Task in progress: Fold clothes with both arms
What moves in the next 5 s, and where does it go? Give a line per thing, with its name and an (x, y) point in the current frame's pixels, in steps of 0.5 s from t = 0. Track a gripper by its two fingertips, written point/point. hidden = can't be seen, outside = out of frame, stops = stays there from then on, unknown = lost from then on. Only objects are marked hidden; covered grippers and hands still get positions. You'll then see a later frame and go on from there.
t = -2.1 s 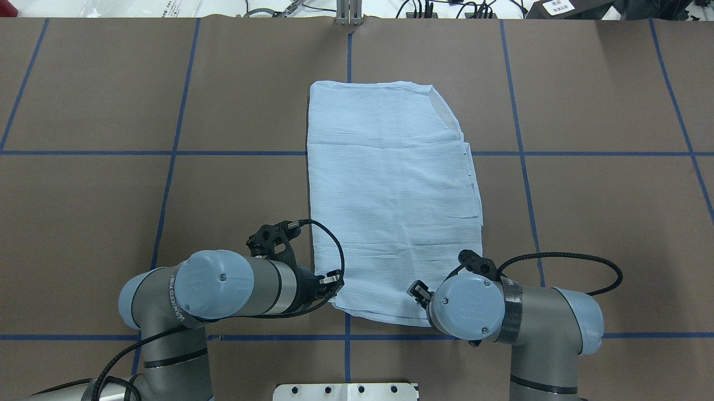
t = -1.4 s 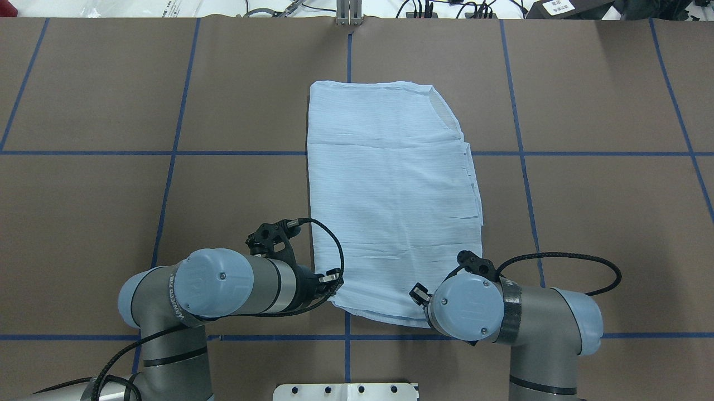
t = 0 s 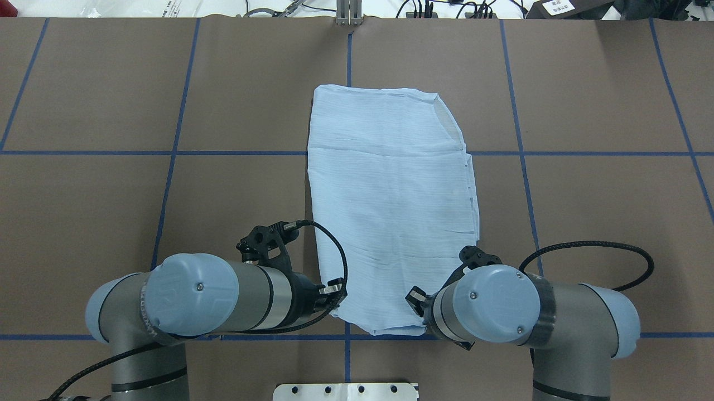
light blue garment: (390, 209) (387, 243) (381, 271) (376, 258) (376, 249) (377, 238) (376, 232) stops
robot's left gripper: (335, 300)/(335, 300) (345, 339)/(346, 339) (328, 368)/(328, 368) (324, 318)/(324, 318) (313, 247)/(313, 247) (324, 216)/(324, 215) (322, 173)/(322, 173) (321, 167)/(321, 167) (319, 168)/(323, 165) (298, 168)/(325, 148) (256, 153)/(286, 129)
robot's right gripper: (429, 319)/(429, 320) (409, 349)/(409, 350) (402, 377)/(402, 377) (403, 324)/(404, 324) (402, 257)/(403, 257) (408, 199)/(409, 199) (406, 181)/(407, 181) (406, 176)/(406, 177) (405, 170)/(411, 175) (389, 158)/(419, 185) (360, 205)/(396, 228)

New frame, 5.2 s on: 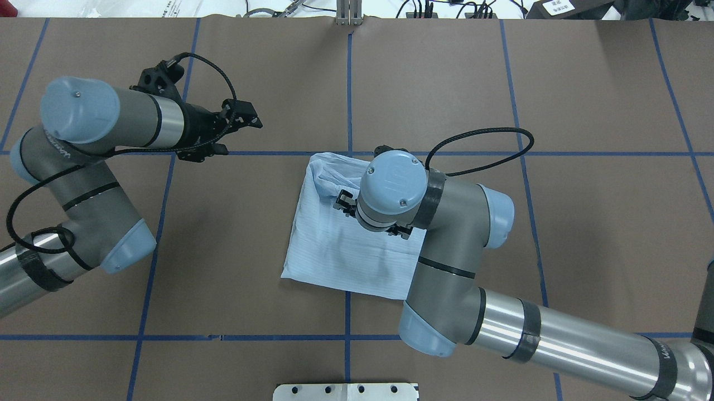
robot's left gripper: (229, 148)/(260, 124) (211, 143)/(242, 118) (209, 140)/(240, 115) (198, 136)/(230, 113) (96, 110)/(133, 97) outside/(6, 71) outside outside outside outside outside
robot's right gripper: (352, 213)/(390, 230) (346, 194)/(384, 204) (356, 147)/(393, 154) (370, 111)/(409, 116) (454, 57)/(497, 59) (585, 57)/(628, 50) (639, 82)/(683, 73) (678, 106)/outside outside outside outside

